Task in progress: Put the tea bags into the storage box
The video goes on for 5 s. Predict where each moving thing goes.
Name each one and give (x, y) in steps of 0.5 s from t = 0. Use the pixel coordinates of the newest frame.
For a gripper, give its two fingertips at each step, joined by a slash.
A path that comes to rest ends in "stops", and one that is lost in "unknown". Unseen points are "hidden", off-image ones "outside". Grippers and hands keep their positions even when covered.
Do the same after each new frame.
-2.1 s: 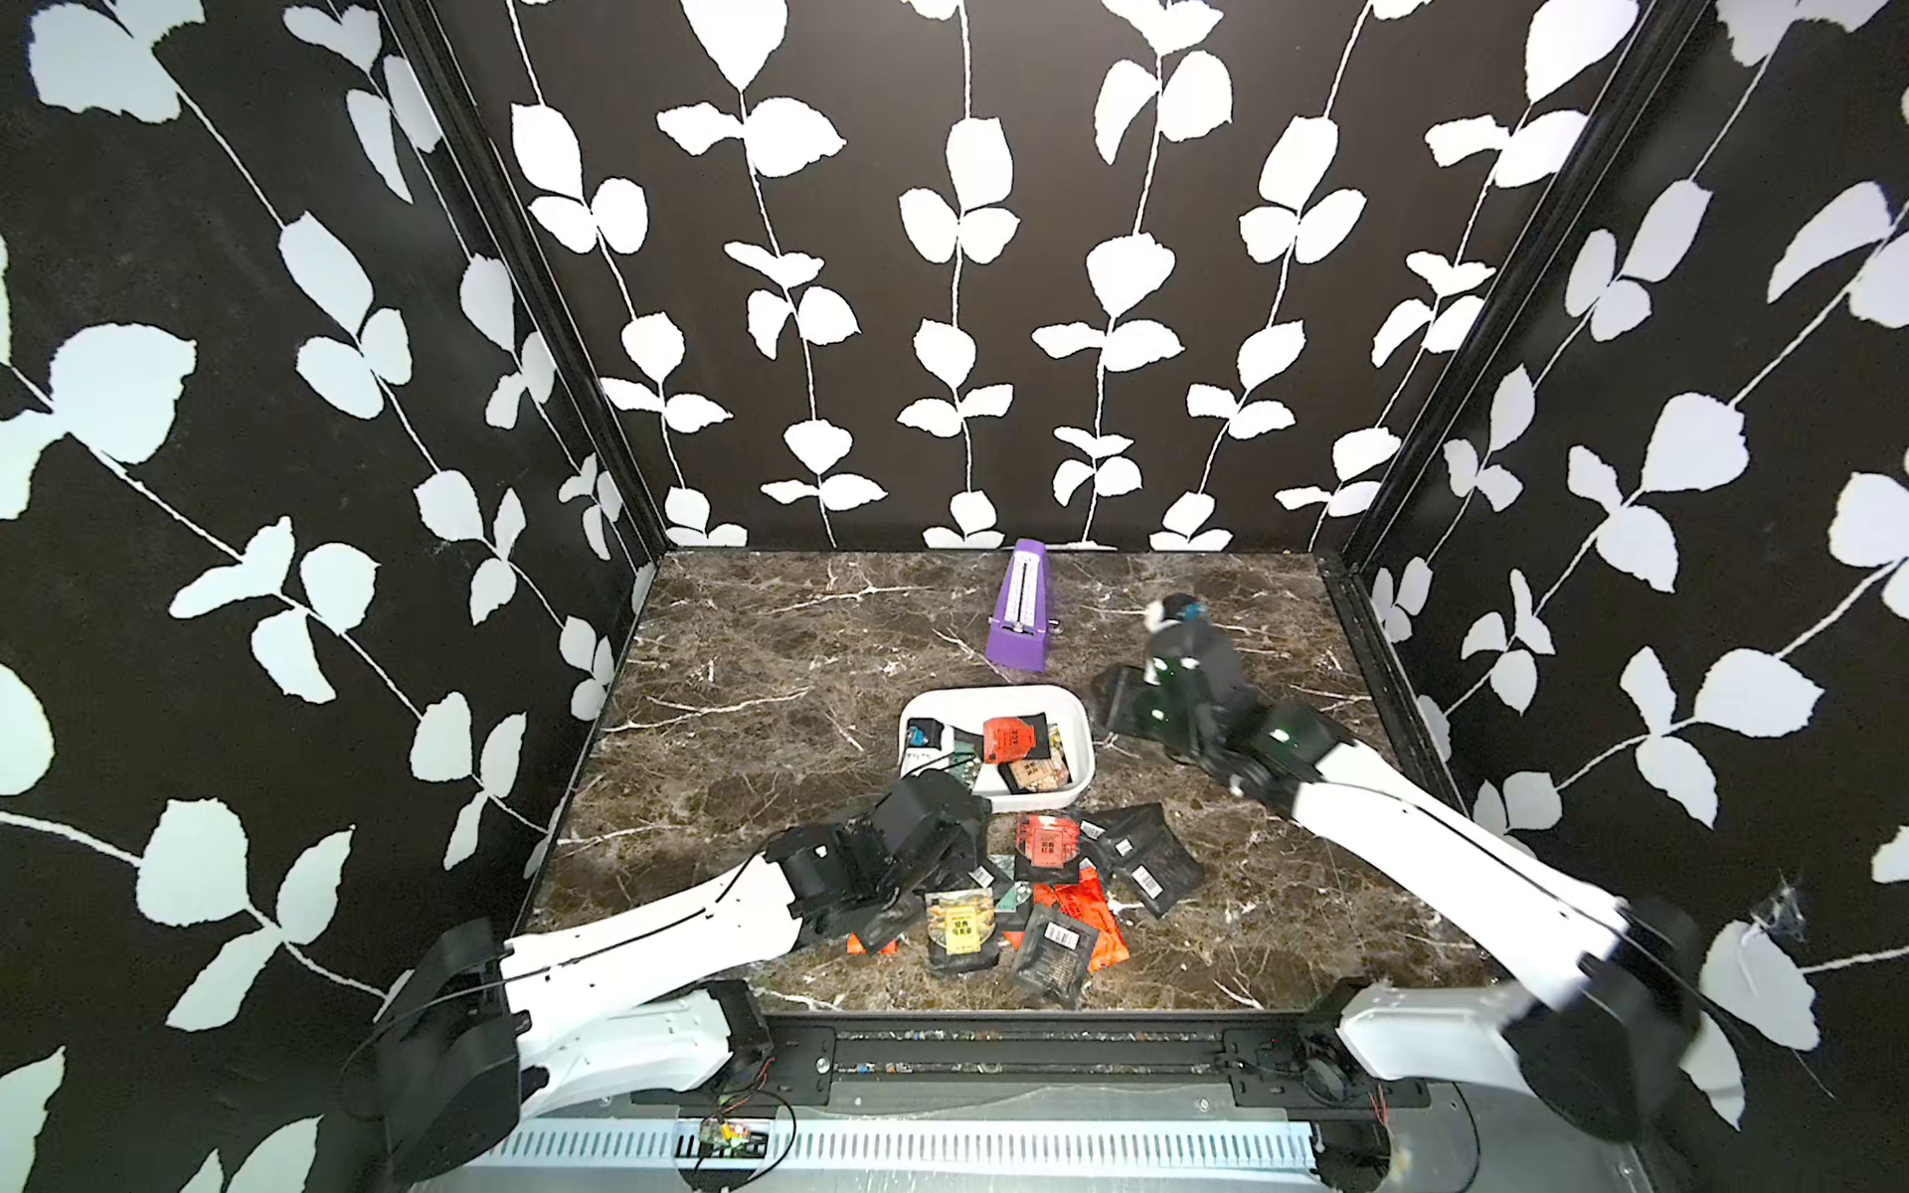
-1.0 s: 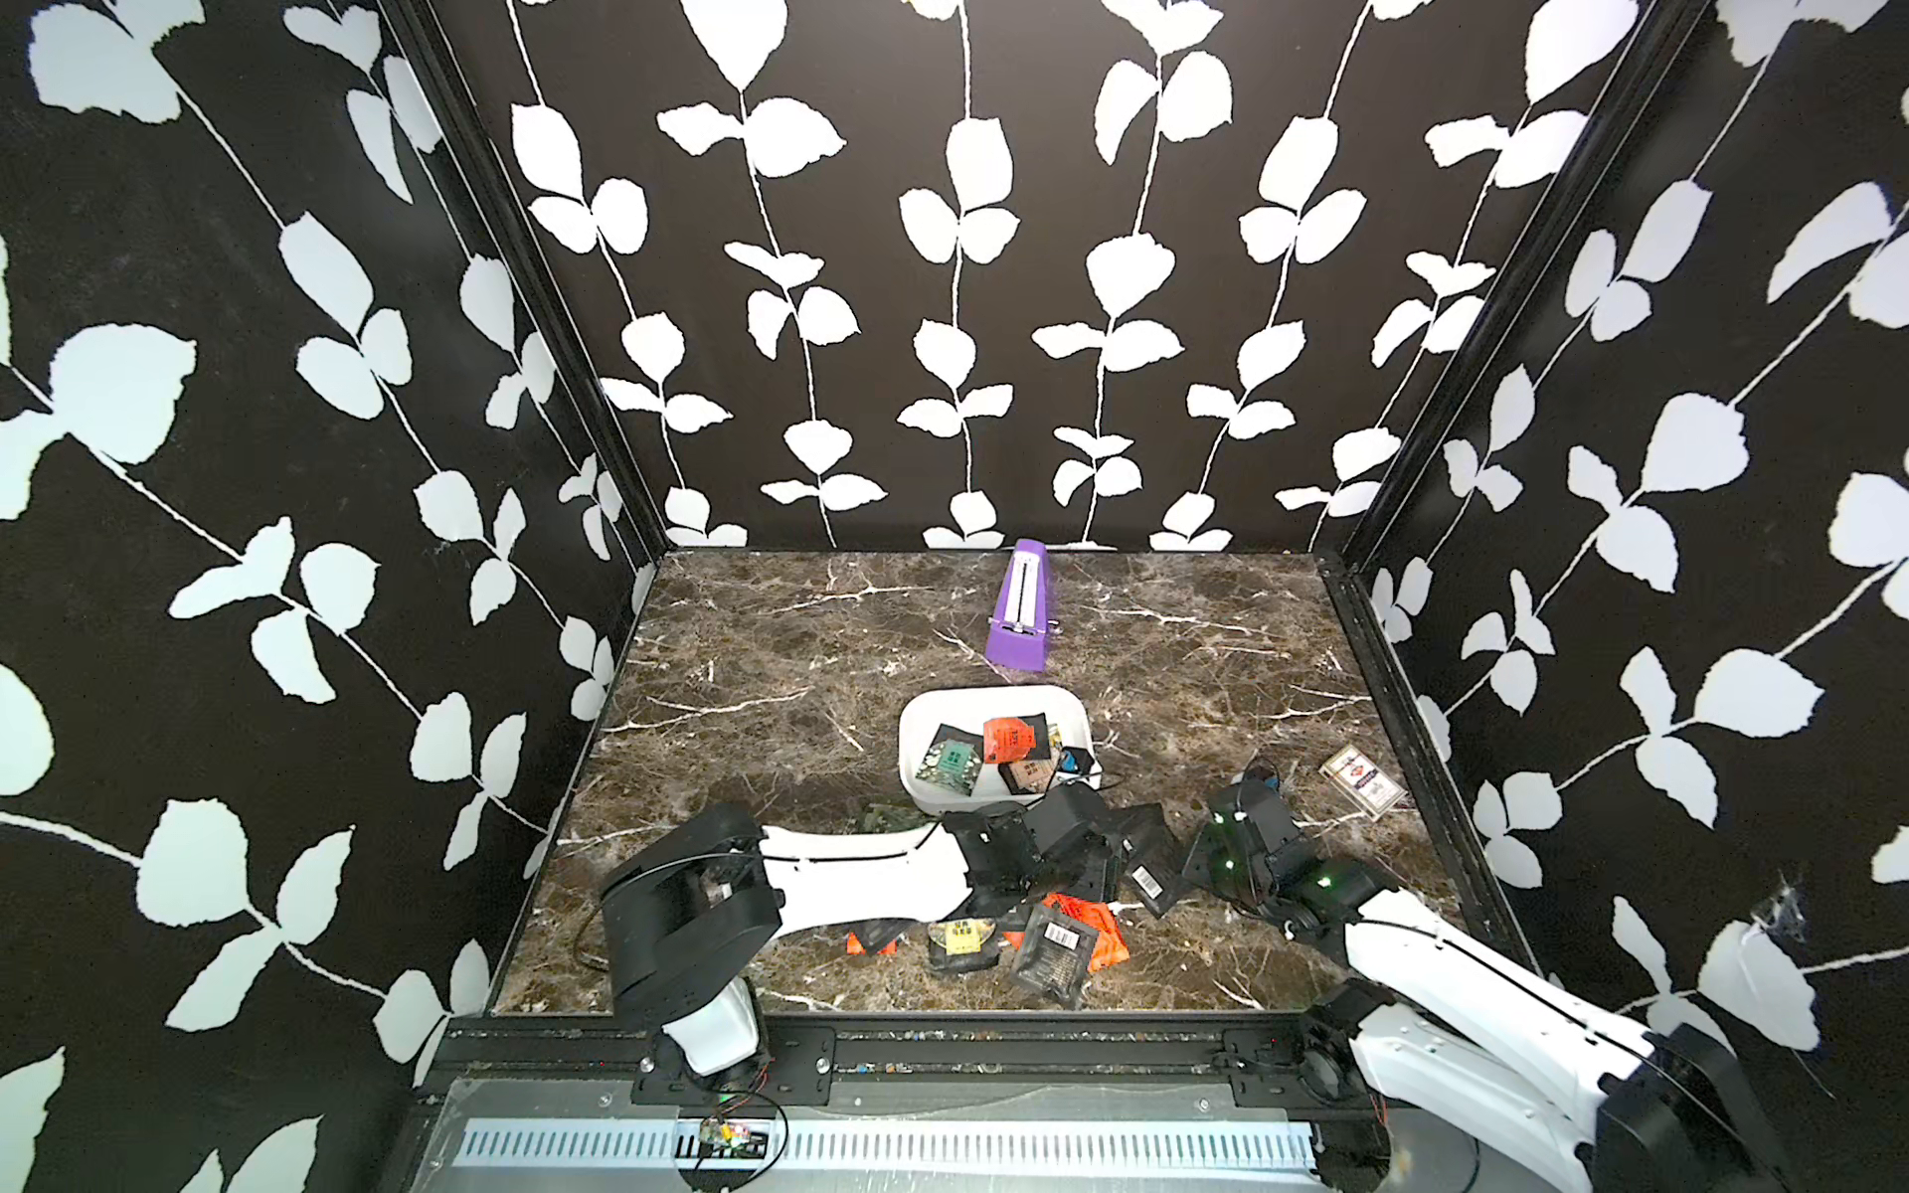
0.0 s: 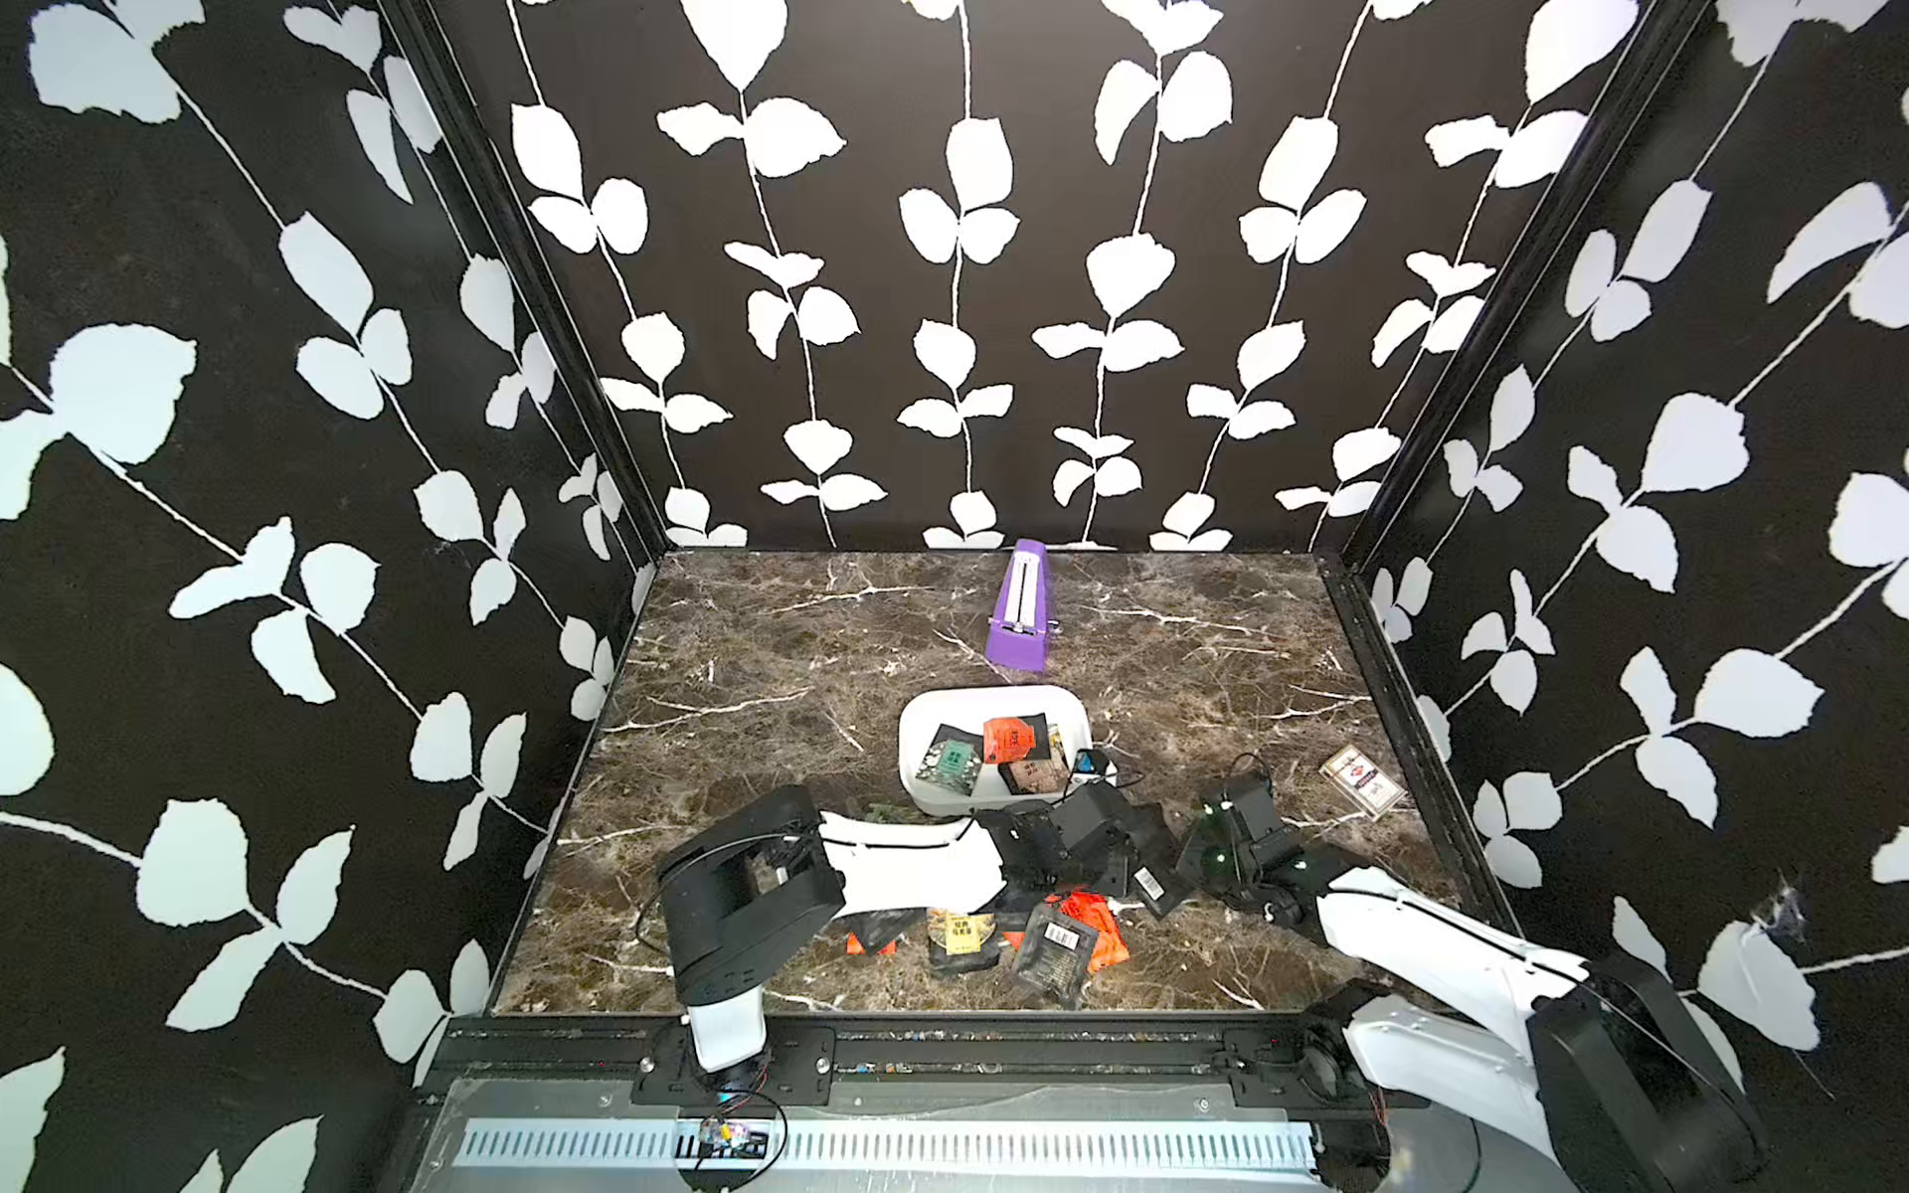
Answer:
black tea bag with white label: (1154, 868) (1154, 868) (1159, 868) (1163, 868) (1166, 868) (1166, 868) (1170, 867) (1174, 865) (1173, 832) (1046, 752) (987, 743)
robot's left gripper: (1105, 852)/(1137, 856) (1112, 872)/(1140, 875) (1125, 880)/(1147, 883) (1129, 876)/(1149, 877) (1144, 879)/(1156, 879) (1155, 879)/(1166, 879) (1163, 874)/(1168, 875) (1172, 871)/(1172, 871) (1167, 850)/(1168, 850) (1060, 714)/(1060, 714) (1012, 728)/(1012, 728)

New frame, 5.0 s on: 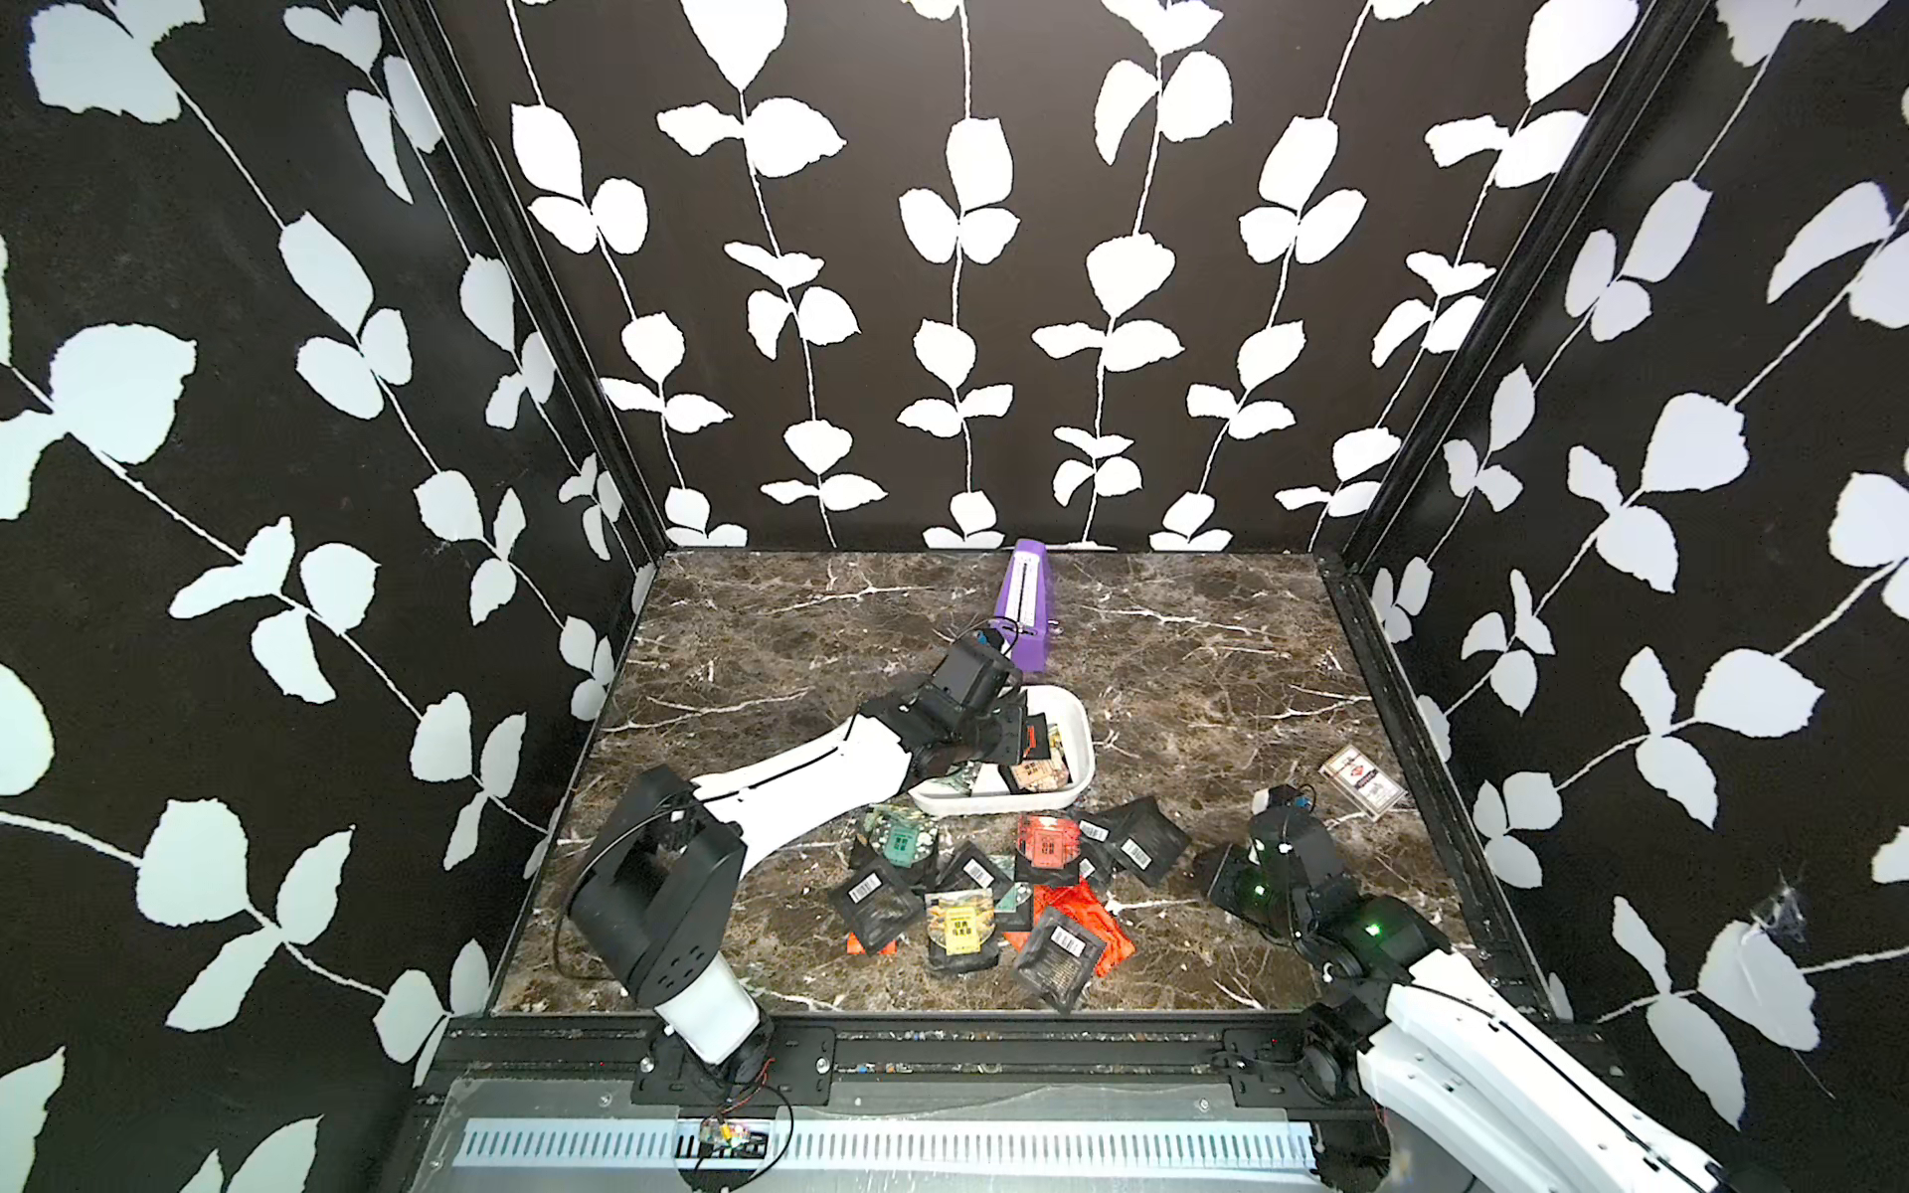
glossy black tea bag: (1062, 960) (1062, 960) (1062, 960) (1062, 960) (1063, 961) (1070, 964) (1077, 967) (1080, 969) (1083, 968) (1086, 966) (1089, 880)
robot's left gripper: (1012, 728)/(1012, 728) (968, 716)/(1014, 721) (956, 762)/(985, 768) (1000, 929)/(1018, 934) (1022, 958)/(1028, 959) (1030, 966)/(1033, 967) (1042, 965)/(1044, 965) (1042, 965)/(1043, 966) (1043, 965)/(1044, 966) (1035, 962)/(1038, 963) (1010, 885)/(1032, 891)
robot's right gripper: (1195, 859)/(1209, 868) (1194, 858)/(1210, 868) (1163, 862)/(1179, 870) (1114, 888)/(1129, 894) (1101, 926)/(1115, 930) (1095, 924)/(1109, 928) (1107, 935)/(1131, 942) (1111, 939)/(1134, 945) (1097, 950)/(1109, 953) (1108, 952)/(1108, 952) (1140, 908)/(1140, 908)

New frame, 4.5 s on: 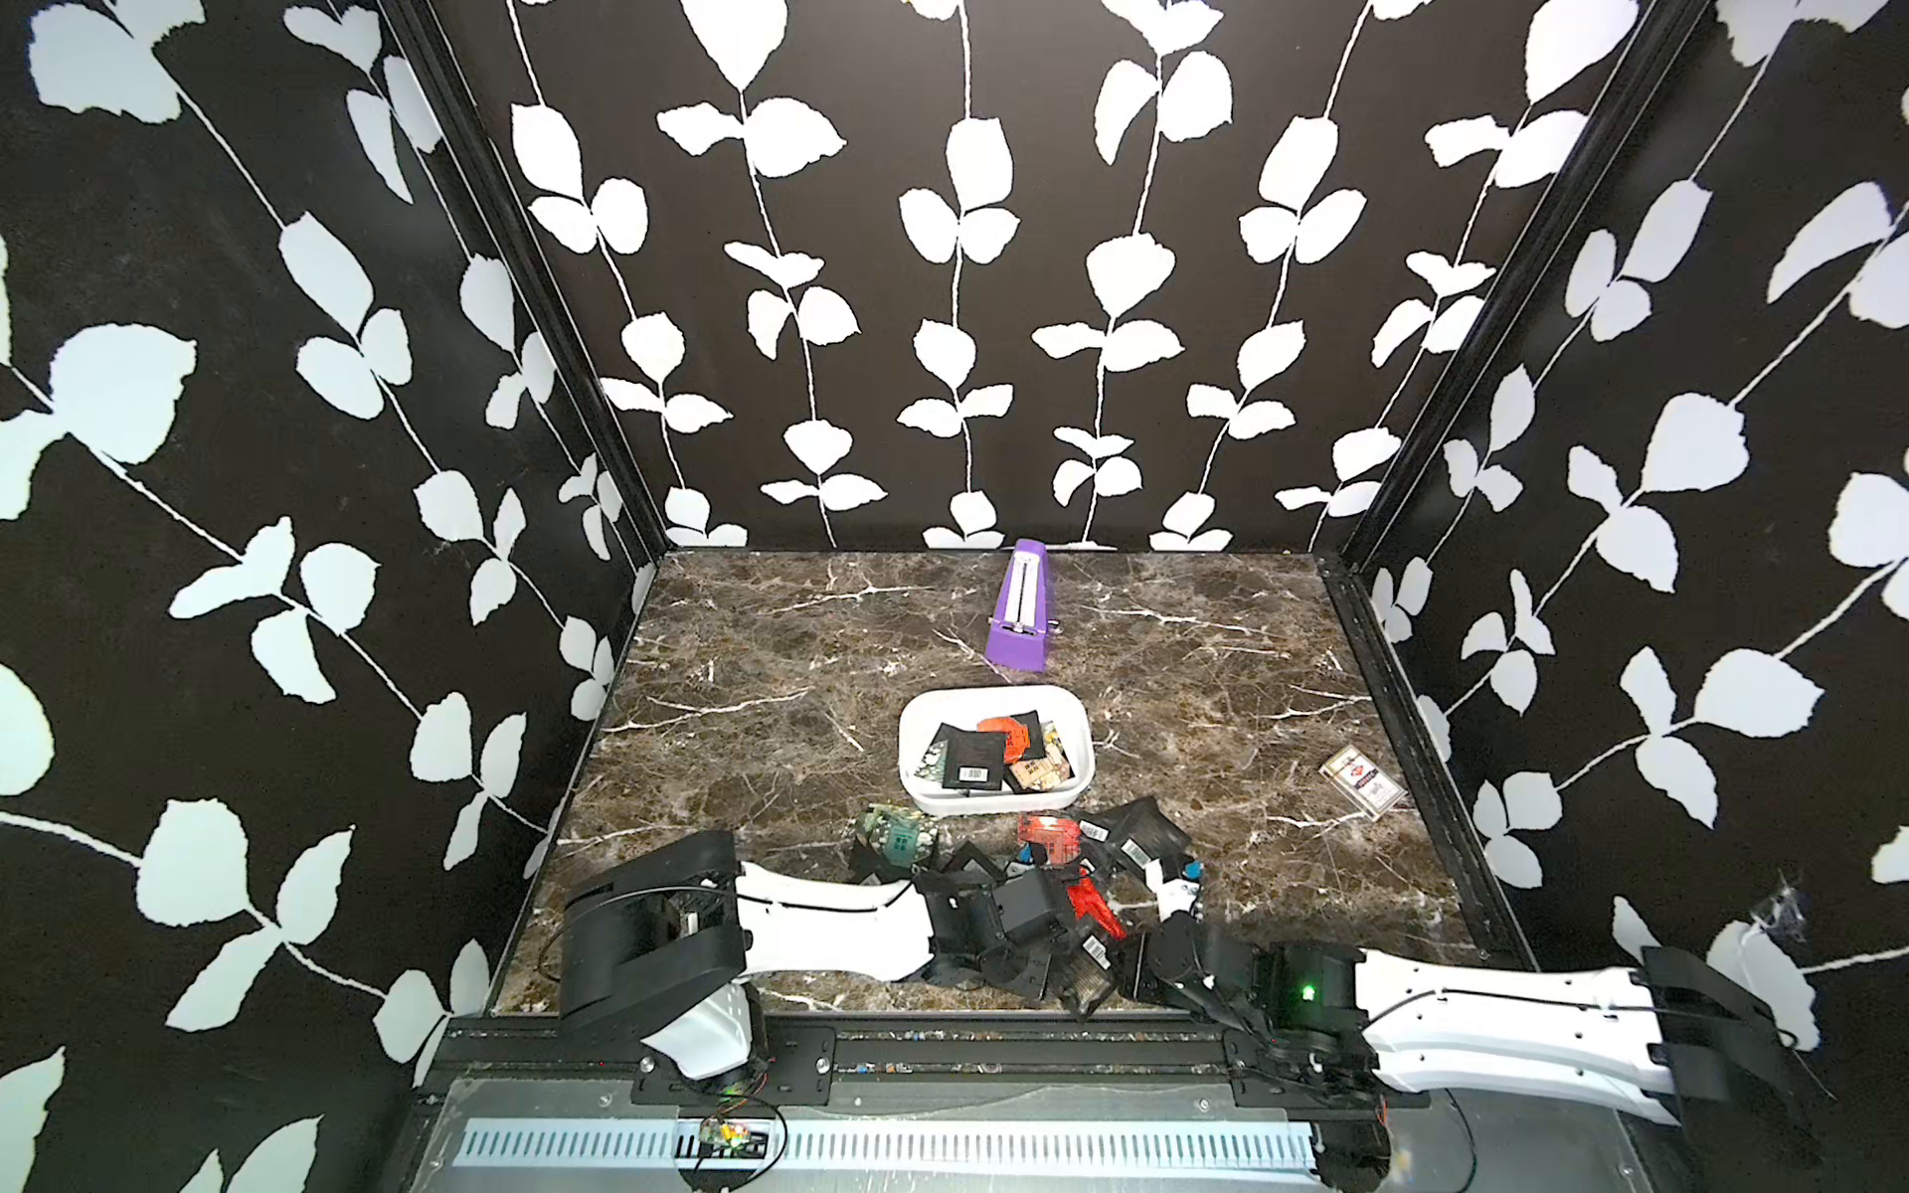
glossy black tea bag: (1086, 966) (1089, 880) (1092, 793) (1014, 731) (1023, 758) stops
robot's left gripper: (1035, 962)/(1038, 963) (1010, 885)/(1032, 890) (936, 850)/(975, 851) (916, 866)/(957, 865) (965, 877)/(1004, 878) (1036, 904)/(1070, 908) (1042, 907)/(1073, 907) (1046, 919)/(1075, 919) stops
robot's right gripper: (1108, 952)/(1108, 952) (1140, 908)/(1140, 908) (1101, 768)/(1101, 768) (1020, 710)/(1023, 711) (1112, 726)/(1128, 729) (1125, 895)/(1125, 895) (1105, 894)/(1105, 894) (1115, 912)/(1115, 912) (1121, 914)/(1122, 914) (1097, 917)/(1097, 917) (1089, 917)/(1089, 917)

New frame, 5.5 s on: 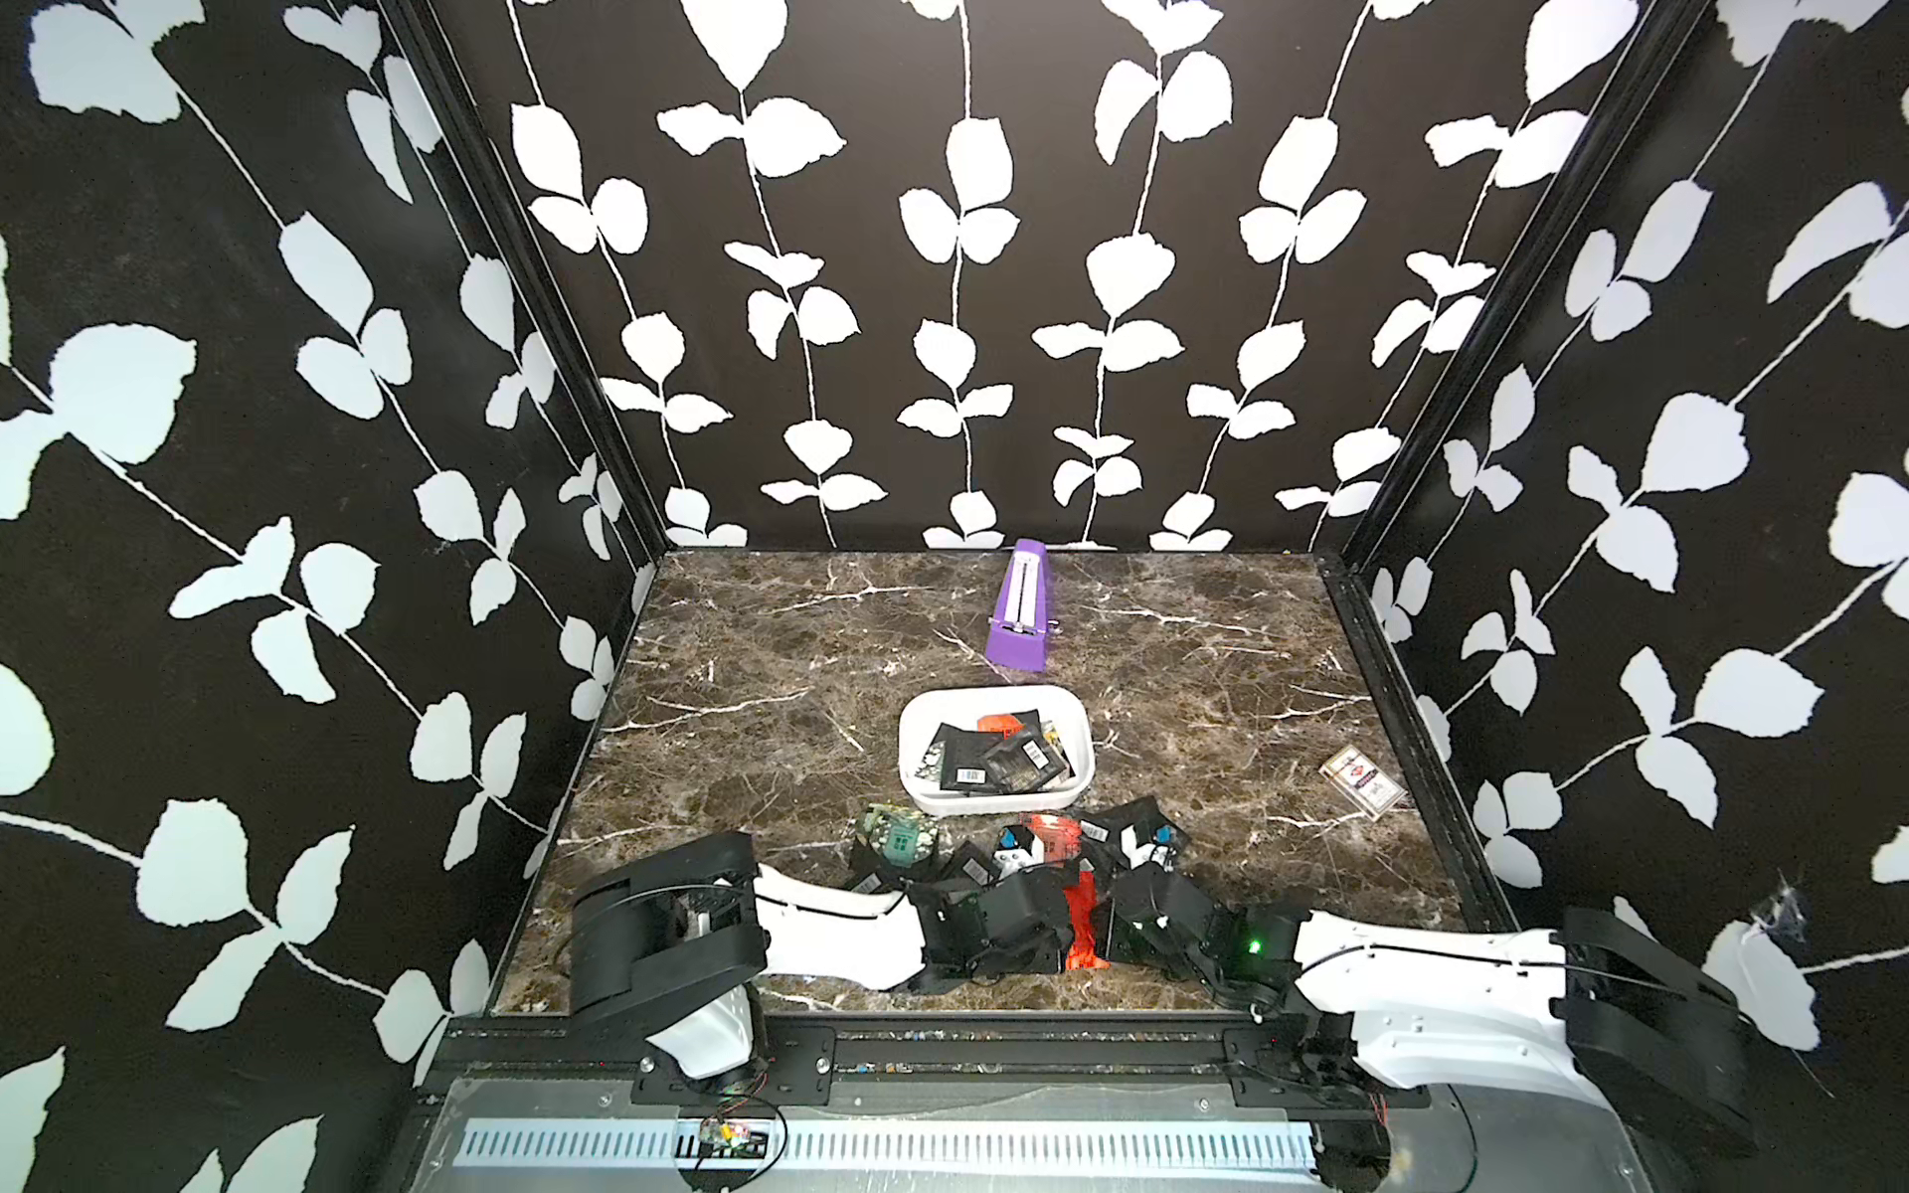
red-orange tea bag: (1080, 919) (1083, 919) (1086, 919) (1106, 931) (1116, 931) hidden (1008, 758) stops
robot's left gripper: (1051, 935)/(1072, 934) (1059, 934)/(1075, 933) (1070, 934)/(1071, 934) (1089, 928)/(1089, 928) (1109, 904)/(1109, 904) (1057, 774)/(1057, 774) (1020, 722)/(1020, 722) (978, 686)/(1014, 695) (1061, 772)/(1099, 778) (1090, 823)/(1128, 826) (1107, 817)/(1139, 818)
robot's right gripper: (1092, 917)/(1092, 917) (1098, 920)/(1098, 920) (1098, 918)/(1098, 918) (1121, 911)/(1121, 911) (1201, 875)/(1204, 876) (1192, 863)/(1196, 864) (1161, 860)/(1165, 861) (1174, 858)/(1186, 863) (1175, 833)/(1176, 833) stops

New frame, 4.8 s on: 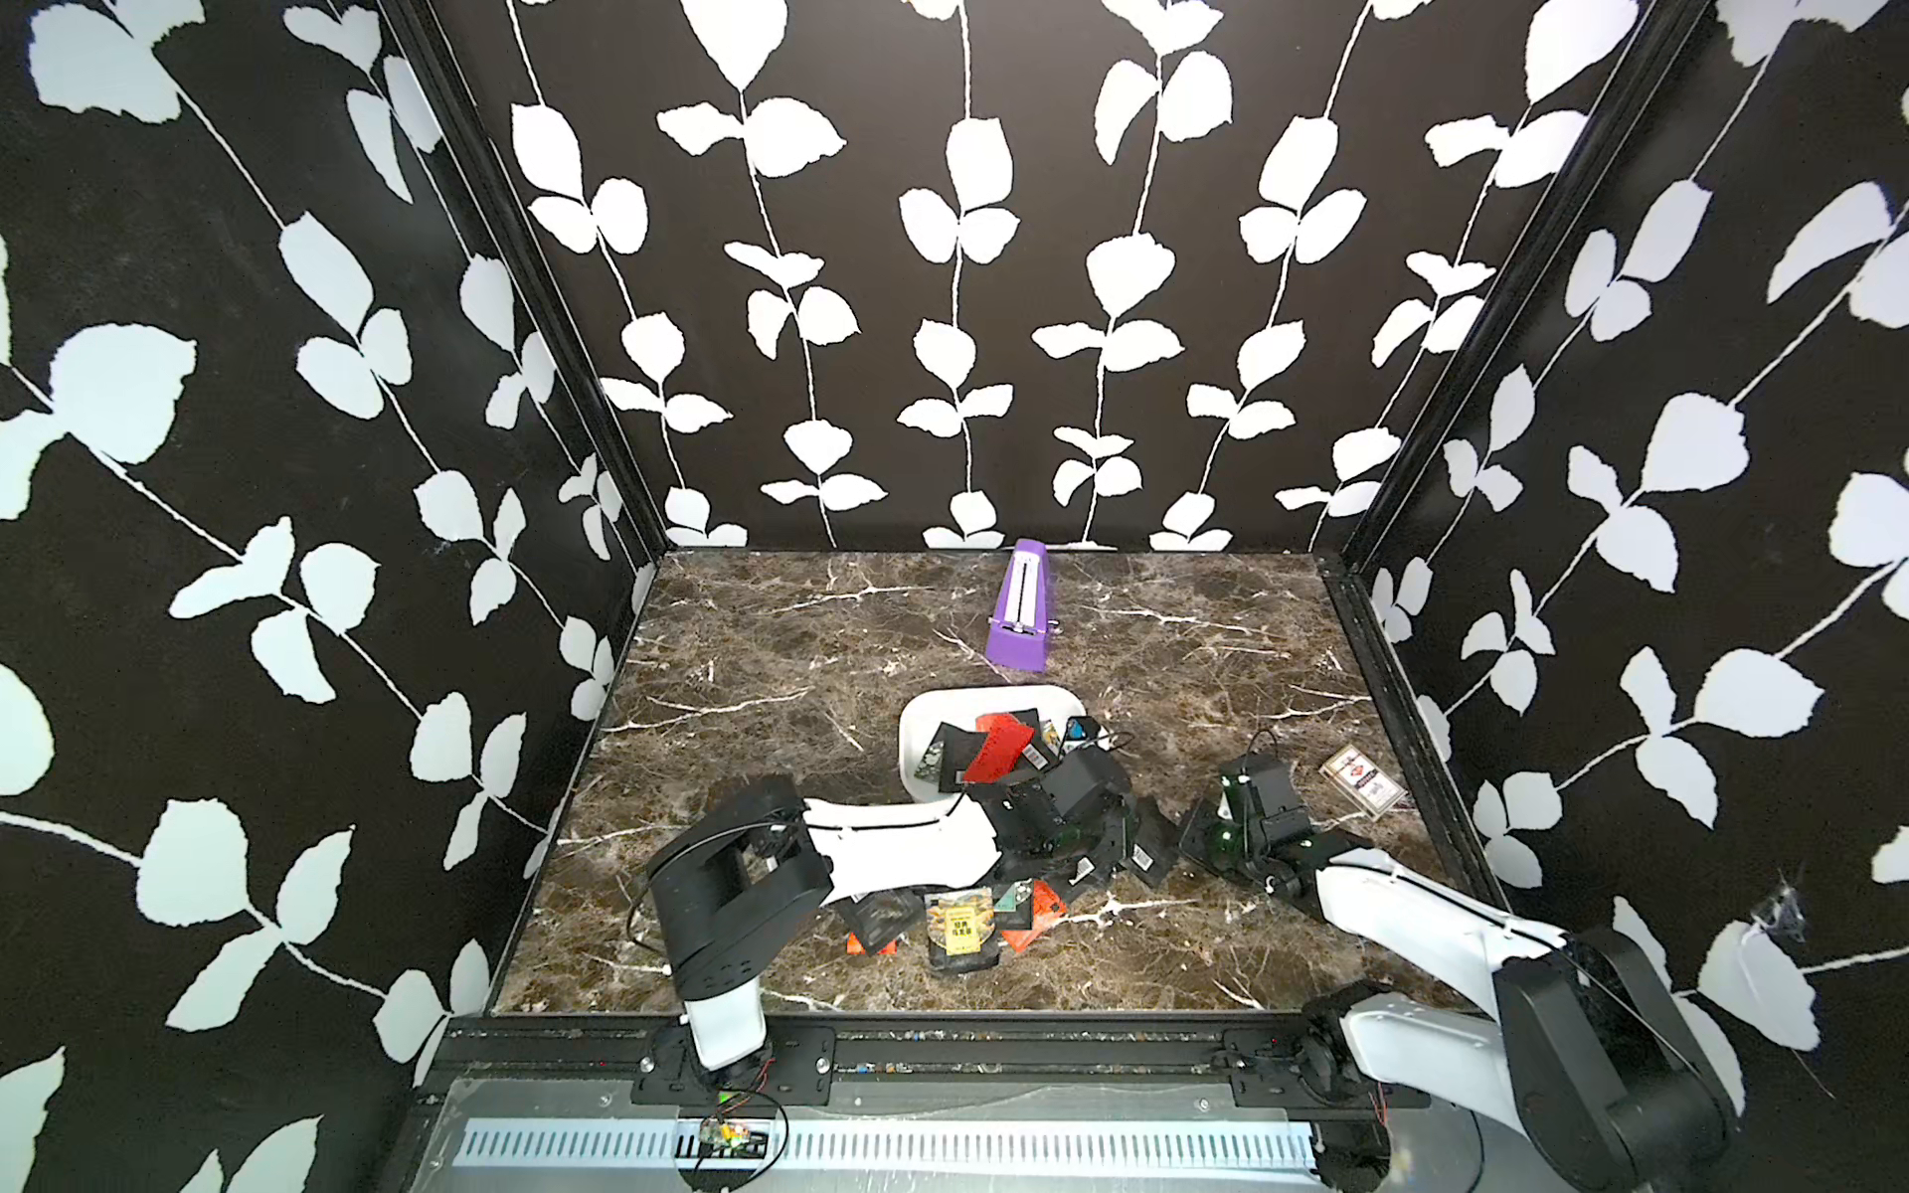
black tea bag with white label: (1142, 841) (1145, 844) (1145, 844) (1145, 844) (1147, 846) (1150, 847) (1157, 847) (1154, 814) (1145, 799) (1102, 776) (1058, 754)
robot's left gripper: (1103, 817)/(1138, 818) (1110, 819)/(1141, 820) (1110, 828)/(1139, 829) (1110, 835)/(1139, 836) (1108, 843)/(1133, 844) (1122, 848)/(1131, 849) (1142, 847)/(1142, 847) (1155, 816)/(1155, 816) (1147, 796)/(1147, 796) (1123, 750)/(1123, 750) (1059, 682)/(1059, 682)
robot's right gripper: (1175, 834)/(1175, 834) (1179, 836)/(1179, 836) (1181, 840)/(1181, 840) (1182, 840)/(1182, 840) (1181, 840)/(1181, 840) (1179, 838)/(1179, 838) (1187, 846)/(1187, 846) (1215, 844)/(1219, 847) (1222, 856)/(1227, 859) (1218, 852)/(1227, 857) (1206, 854)/(1219, 862)

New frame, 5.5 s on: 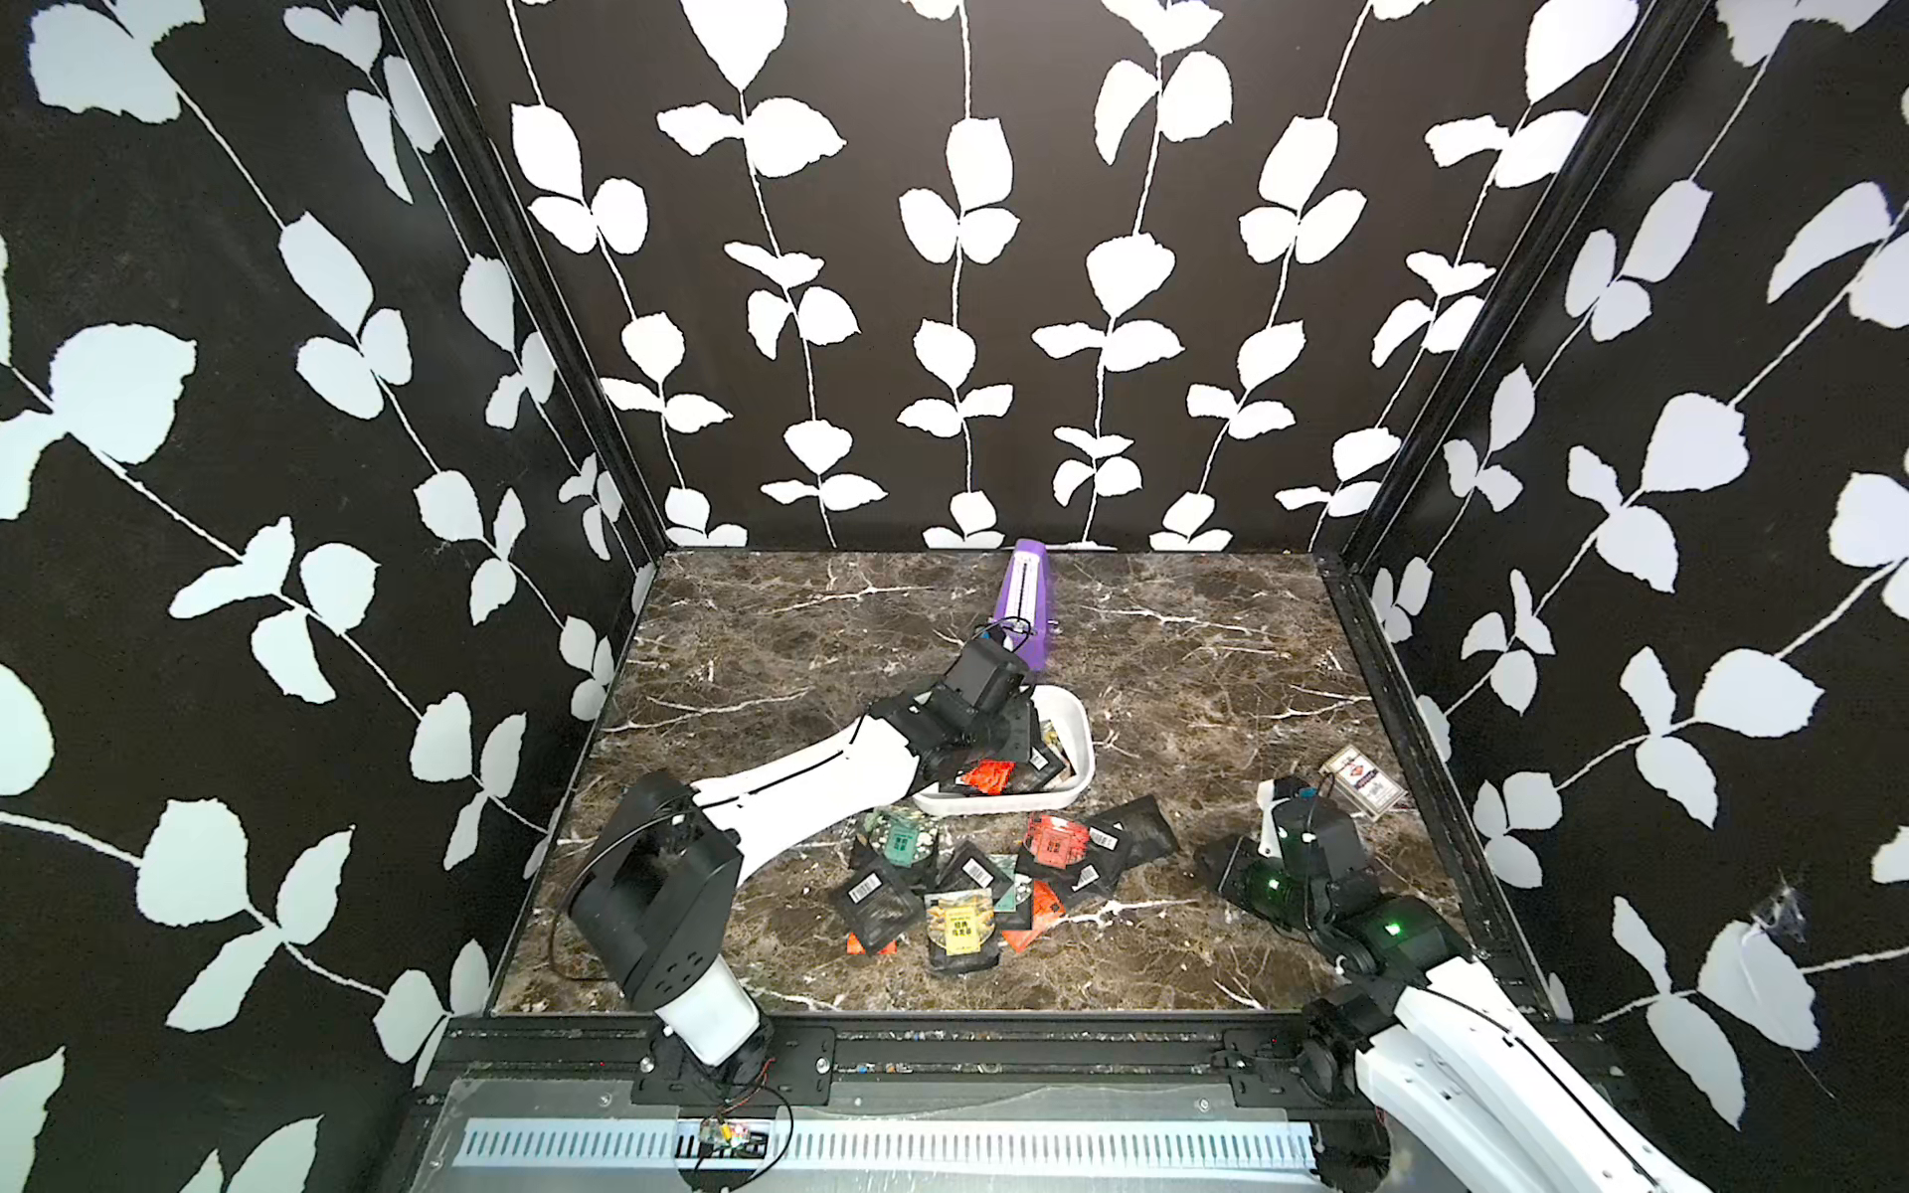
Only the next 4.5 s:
robot's left gripper: (1014, 720)/(1014, 720) (955, 697)/(975, 697) (1058, 856)/(1062, 857) (1070, 868)/(1070, 868) stops
robot's right gripper: (1193, 853)/(1208, 862) (1175, 851)/(1192, 861) (1143, 855)/(1159, 865) (1129, 862)/(1140, 868) (1119, 864)/(1129, 869) (1109, 861)/(1118, 866) stops

